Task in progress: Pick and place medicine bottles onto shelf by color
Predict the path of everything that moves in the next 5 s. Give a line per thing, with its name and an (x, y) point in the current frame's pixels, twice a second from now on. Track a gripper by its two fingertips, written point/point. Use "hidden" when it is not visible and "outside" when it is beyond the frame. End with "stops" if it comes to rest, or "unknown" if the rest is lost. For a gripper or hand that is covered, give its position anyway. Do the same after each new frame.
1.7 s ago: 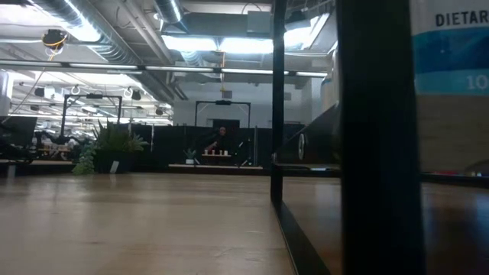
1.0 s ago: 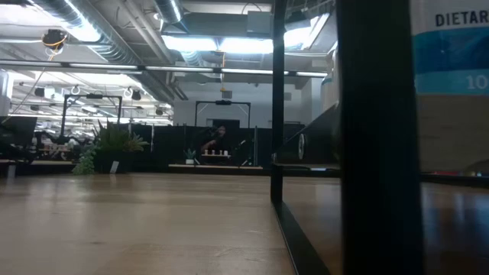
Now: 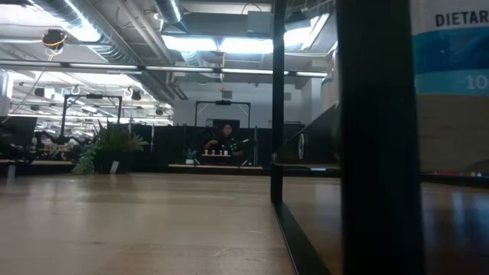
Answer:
orange pill bottle with white cap: hidden hidden hidden hidden hidden hidden (173, 71) (195, 107) (215, 147) (219, 158) (220, 159)
robot's left gripper: outside outside outside outside outside (36, 42)/(23, 18) (142, 65)/(145, 53) (200, 110)/(202, 107) (221, 144)/(224, 145) (225, 156)/(229, 157) (224, 156)/(229, 158)

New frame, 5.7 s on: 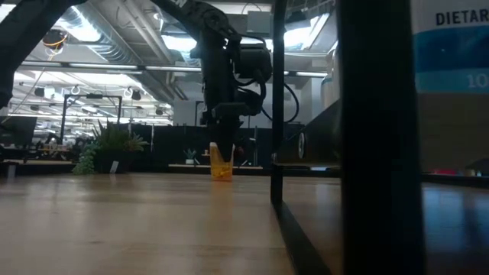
robot's left gripper: (222, 160)/(227, 161) (223, 160)/(228, 161) (222, 160)/(228, 161) (217, 129)/(224, 129) (209, 53)/(213, 43) (189, 17)/(195, 1) (165, 10)/outside (153, 10)/outside (150, 4)/outside outside outside
robot's right gripper: outside outside outside outside outside outside outside outside/(259, 7) (241, 42)/(238, 50) (233, 86)/(232, 92) (230, 90)/(231, 97)

